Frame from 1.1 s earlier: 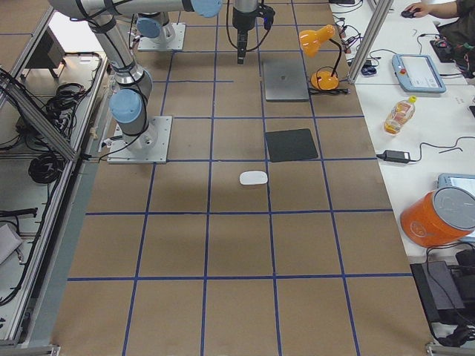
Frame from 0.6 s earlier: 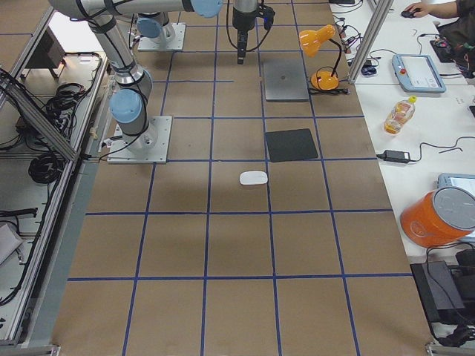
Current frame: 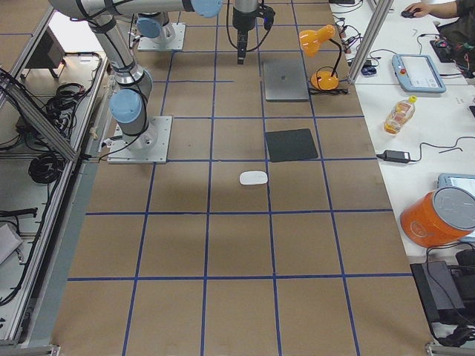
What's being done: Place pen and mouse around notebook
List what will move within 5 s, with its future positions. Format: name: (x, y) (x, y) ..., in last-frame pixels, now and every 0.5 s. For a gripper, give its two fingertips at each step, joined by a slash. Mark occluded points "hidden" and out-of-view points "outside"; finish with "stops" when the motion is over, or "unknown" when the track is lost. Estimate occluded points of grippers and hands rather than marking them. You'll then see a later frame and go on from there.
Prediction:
pink pen: hidden hidden hidden hidden hidden (243, 14) (243, 14) (243, 14) (245, 15) (251, 27) (251, 47)
robot's left gripper: outside outside outside outside (246, 1)/(245, 9) (244, 11)/(243, 18) (244, 14)/(243, 20) (244, 17)/(244, 18) (245, 17)/(246, 18) (251, 28)/(252, 30) (258, 44)/(261, 45)
robot's right gripper: (241, 50)/(240, 64) (242, 51)/(241, 66) (245, 62)/(243, 75) (258, 88)/(254, 103) (266, 118)/(263, 135) (268, 148)/(268, 166) (259, 162)/(260, 180) (257, 167)/(258, 185) (255, 170)/(256, 187) stops

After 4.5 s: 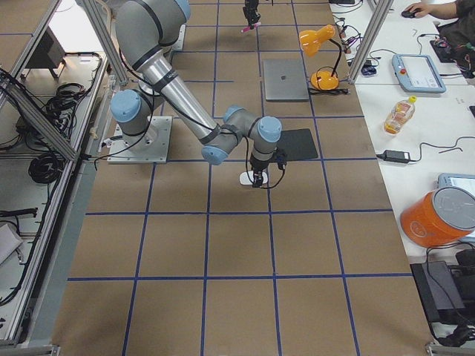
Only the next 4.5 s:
white computer mouse: (253, 178) (253, 178) (257, 174) (271, 163) (285, 151) (293, 144) (296, 143) stops
pink pen: (251, 27) (251, 47) (251, 62) (248, 68) (245, 73) (243, 76) hidden hidden hidden (241, 81)
robot's left gripper: (251, 29)/(253, 30) (258, 44)/(261, 45) (248, 68)/(251, 68) (241, 79)/(244, 79) (242, 80)/(245, 81) (240, 79)/(248, 81) (239, 66)/(255, 71) (246, 28)/(257, 37) outside/(255, 0) outside
robot's right gripper: (254, 170)/(255, 187) (254, 172)/(255, 187) (254, 174)/(255, 186) (262, 171)/(263, 182) (281, 151)/(284, 162) (297, 136)/(301, 145) (296, 136)/(300, 146) (295, 137)/(298, 148) (294, 122)/(297, 137) (274, 86)/(273, 101)

